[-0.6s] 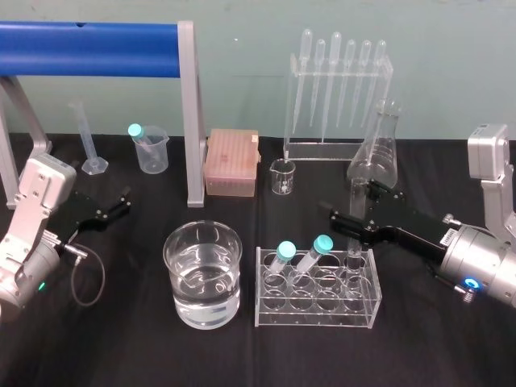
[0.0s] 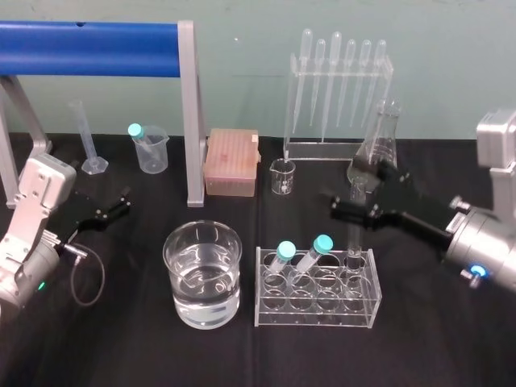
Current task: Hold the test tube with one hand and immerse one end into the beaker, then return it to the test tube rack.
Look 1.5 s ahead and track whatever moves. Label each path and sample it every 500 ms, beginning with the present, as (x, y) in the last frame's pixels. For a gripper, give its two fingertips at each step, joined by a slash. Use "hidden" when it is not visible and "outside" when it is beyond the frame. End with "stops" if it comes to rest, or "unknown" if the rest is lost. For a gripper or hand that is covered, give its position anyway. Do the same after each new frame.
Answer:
robot's right gripper: (318, 192)/(351, 163) (387, 122)/(436, 95) (367, 167)/(407, 152) (363, 176)/(402, 162)

